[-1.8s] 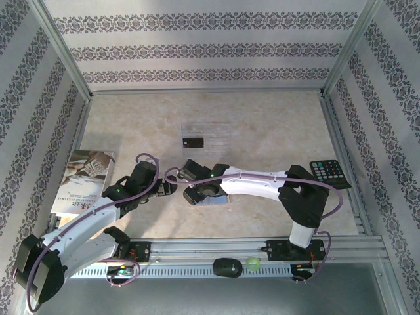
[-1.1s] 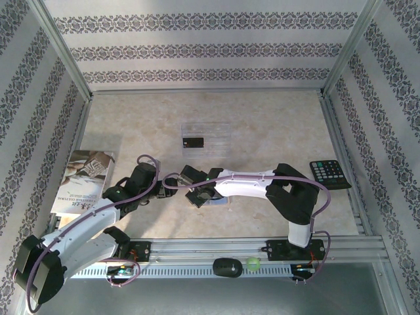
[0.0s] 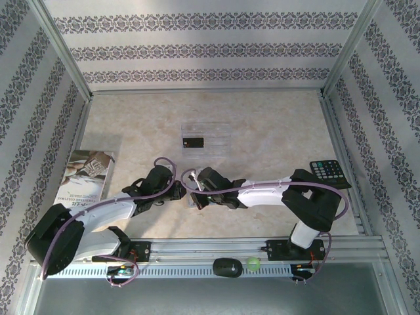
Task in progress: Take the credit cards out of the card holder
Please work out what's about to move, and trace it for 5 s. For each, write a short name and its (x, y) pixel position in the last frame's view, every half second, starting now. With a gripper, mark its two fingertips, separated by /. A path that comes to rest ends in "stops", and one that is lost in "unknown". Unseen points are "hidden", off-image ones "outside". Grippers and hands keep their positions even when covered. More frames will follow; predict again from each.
robot's left gripper: (180, 182)/(183, 182) (182, 186)/(185, 185) (188, 185)/(189, 185) (191, 184)/(191, 184) (196, 183)/(201, 183) (215, 191)/(220, 192) (195, 176)/(202, 176) (188, 184)/(193, 185) (186, 178)/(195, 178) (183, 185)/(196, 187) (186, 186)/(199, 189)
robot's right gripper: (191, 196)/(191, 196) (191, 195)/(191, 195) (192, 195)/(192, 195) (204, 189)/(209, 188) (216, 176)/(225, 175) (228, 173)/(237, 172) (212, 182)/(215, 182) (218, 196)/(219, 196) (207, 183)/(212, 182) (200, 190)/(204, 189) (207, 191)/(210, 191)

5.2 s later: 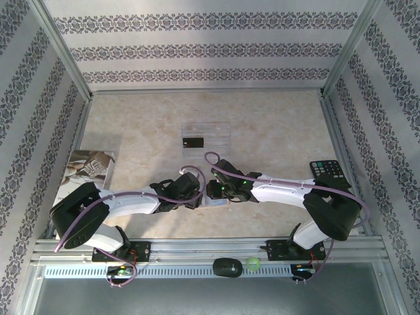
white credit card: (198, 196) (198, 196) (198, 197) (198, 197) (198, 197) (198, 197) (198, 196) (198, 196) (208, 195) stops
robot's left gripper: (187, 187)/(198, 190) (189, 188)/(197, 190) (189, 189)/(195, 190) (189, 189)/(194, 189) (189, 189)/(193, 190) (189, 189)/(193, 190) (189, 189)/(193, 189) (188, 188)/(194, 188) (188, 188)/(195, 188) (185, 185)/(192, 185) (201, 178)/(204, 179)
robot's right gripper: (207, 191)/(210, 191) (203, 195)/(207, 195) (204, 194)/(206, 195) (202, 194)/(204, 195) (201, 193)/(204, 194) (203, 197)/(205, 197) (200, 196)/(203, 197) (202, 196)/(202, 196) (215, 194)/(215, 194) (214, 188)/(219, 189) (214, 190)/(218, 190)

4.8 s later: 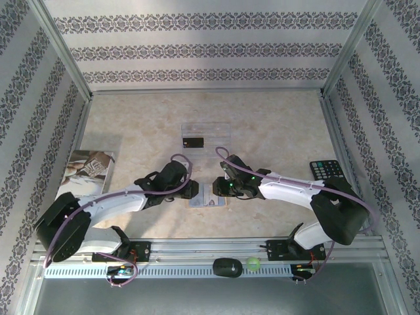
white credit card: (211, 195) (211, 195) (211, 195) (211, 194) (211, 176) hidden hidden (222, 139) (221, 140) stops
robot's left gripper: (191, 180)/(196, 181) (203, 185)/(204, 186) (204, 186)/(204, 186) (204, 186)/(204, 186) (195, 173)/(207, 174) (160, 168)/(182, 166) (150, 171)/(173, 168) (147, 173)/(170, 169) stops
robot's right gripper: (213, 190)/(217, 190) (214, 191)/(218, 191) (213, 192)/(218, 193) (210, 192)/(212, 193) (215, 180)/(215, 180) (209, 139)/(209, 139) (211, 134)/(211, 134) (218, 132)/(219, 132) (219, 138)/(219, 138) (217, 140)/(217, 139) (212, 142)/(213, 136)

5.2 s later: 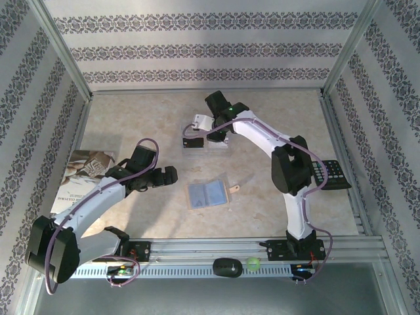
robot's left gripper: (148, 175)/(170, 170) (150, 174)/(171, 169) (148, 181)/(169, 177) (150, 183)/(169, 178) (161, 183)/(175, 180) (179, 184)/(182, 183) (186, 186)/(186, 186) (186, 186)/(186, 186) (187, 186)/(189, 186) (208, 190)/(211, 190) (214, 193)/(221, 194)
robot's right gripper: (209, 137)/(210, 130) (200, 130)/(206, 126) (193, 198)/(199, 192) (191, 202)/(197, 196) (192, 197)/(192, 197) (189, 195)/(189, 195) (189, 196)/(189, 196) (195, 194)/(195, 194) (204, 184)/(213, 181) (216, 177)/(225, 176) (217, 179)/(226, 178)

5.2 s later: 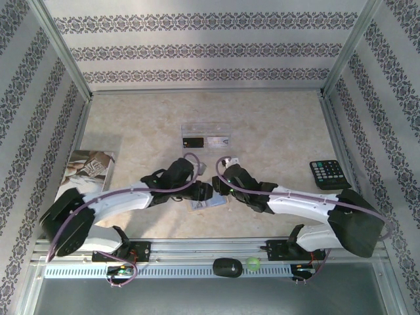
robot's left gripper: (205, 185)/(212, 185) (182, 189)/(191, 189) (179, 188)/(191, 189) (191, 181)/(199, 182) (191, 179)/(204, 182) (192, 185)/(202, 188) (191, 186)/(198, 187) (188, 188)/(196, 188) (188, 188)/(195, 189) (188, 189)/(196, 189) (181, 189)/(191, 189)
robot's right gripper: (212, 180)/(218, 179) (211, 191)/(212, 191) (210, 188)/(213, 187) (210, 186)/(214, 186) (212, 184)/(216, 183) (213, 186)/(217, 186) (206, 193)/(209, 192) (203, 194)/(206, 194) (204, 198)/(207, 198) (201, 198)/(205, 199) (197, 197)/(200, 198)

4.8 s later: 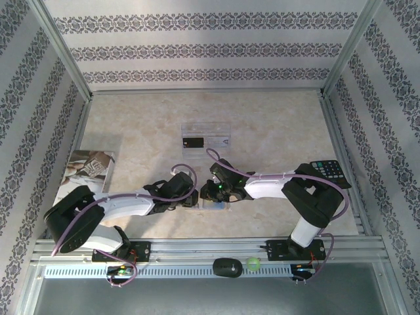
white credit card: (196, 198) (194, 198) (193, 198) (192, 198) (195, 198) (204, 196) stops
robot's left gripper: (185, 189)/(195, 189) (177, 188)/(184, 188) (176, 190)/(183, 190) (177, 190)/(183, 190) (176, 190)/(183, 190) (177, 190)/(184, 190) (181, 186)/(189, 187) (191, 187)/(196, 187) stops
robot's right gripper: (199, 197)/(202, 198) (197, 197)/(200, 198) (196, 197)/(199, 198) (196, 197)/(197, 197) (199, 197)/(199, 197) (209, 196)/(209, 196) (211, 195)/(211, 195) (209, 196)/(210, 196) (206, 195)/(210, 195) (206, 195)/(210, 196) (206, 193)/(206, 193)

